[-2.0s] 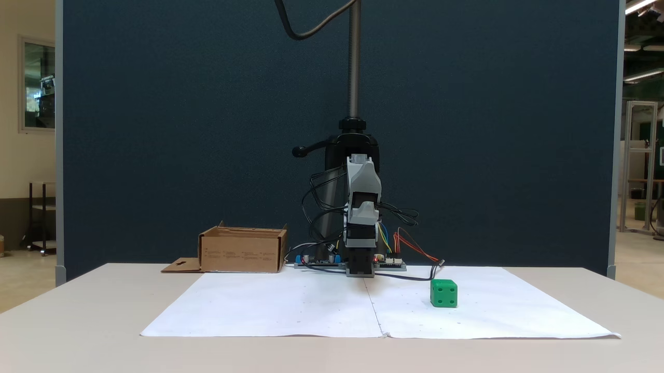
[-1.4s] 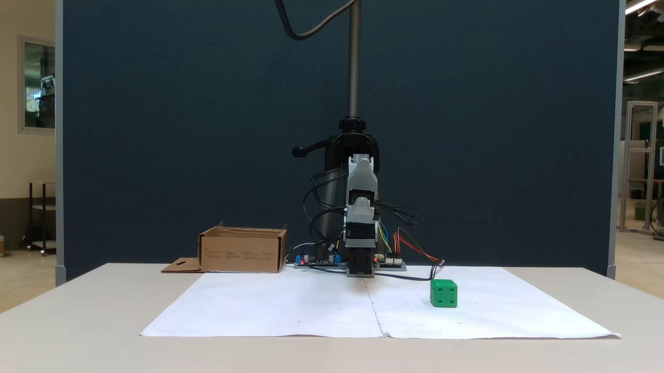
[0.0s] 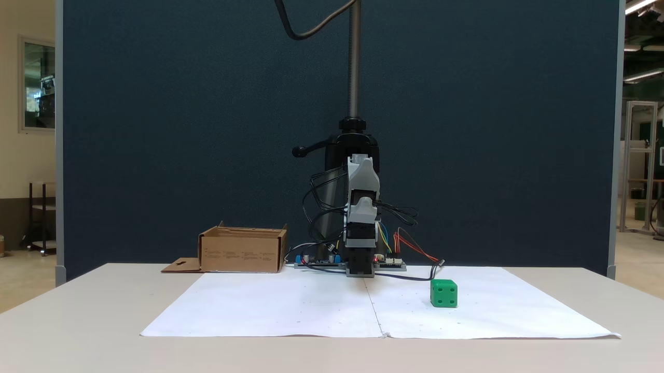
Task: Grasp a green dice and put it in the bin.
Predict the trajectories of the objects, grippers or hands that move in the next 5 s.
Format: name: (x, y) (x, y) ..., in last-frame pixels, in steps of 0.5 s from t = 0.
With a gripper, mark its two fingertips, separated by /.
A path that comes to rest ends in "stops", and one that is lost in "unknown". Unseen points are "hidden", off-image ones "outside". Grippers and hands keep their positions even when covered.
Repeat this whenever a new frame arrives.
gripper: (366, 164)/(367, 195) (367, 177)/(367, 210) (362, 184)/(363, 218) (364, 174)/(369, 200) (384, 209)/(386, 214) (394, 203)/(395, 206) (400, 202)/(403, 205) (429, 224)/(428, 224) (448, 234)/(444, 234) (450, 249)/(447, 247) (443, 254)/(442, 251)

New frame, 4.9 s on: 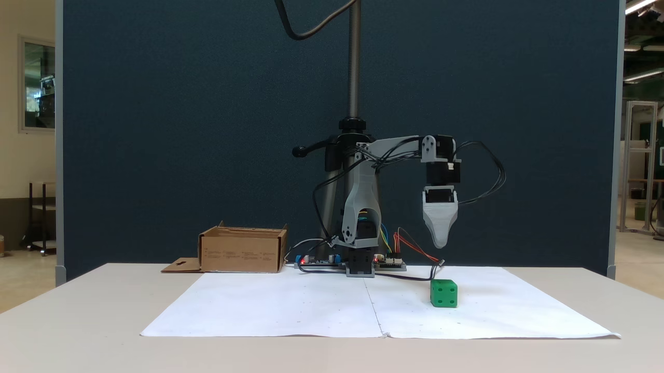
green dice: (444, 293) (444, 293) (444, 293) (444, 293) (444, 293) (444, 293) (443, 293) (443, 292) (384, 266) (325, 240) (266, 213)
gripper: (443, 251)/(443, 249) (442, 256)/(442, 253) (446, 267)/(445, 262) (446, 282)/(445, 274) (440, 297)/(440, 286) (440, 310)/(441, 298) (438, 311)/(438, 300) (438, 308)/(439, 302) (430, 297)/(432, 292) (339, 240)/(350, 244) (246, 222)/(261, 227)

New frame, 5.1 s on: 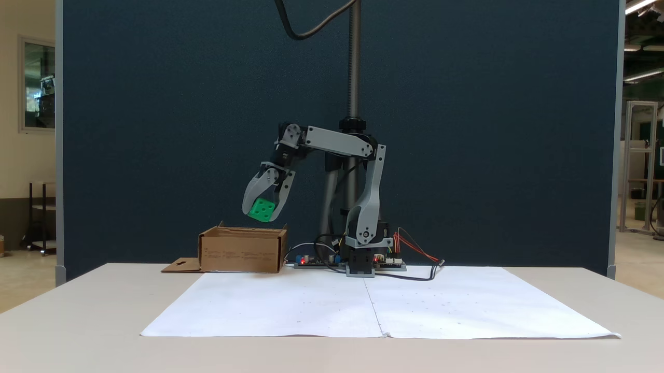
green dice: (262, 210) (249, 207) hidden hidden hidden hidden hidden hidden hidden hidden hidden
gripper: (245, 219)/(259, 224) (233, 217)/(246, 221) (227, 223)/(250, 229) (224, 215)/(252, 221) (266, 169)/(295, 185) (337, 174)/(351, 199) (360, 170)/(366, 202) (359, 229)/(365, 257) (358, 237)/(363, 267) (359, 191)/(364, 225) (359, 171)/(364, 203)

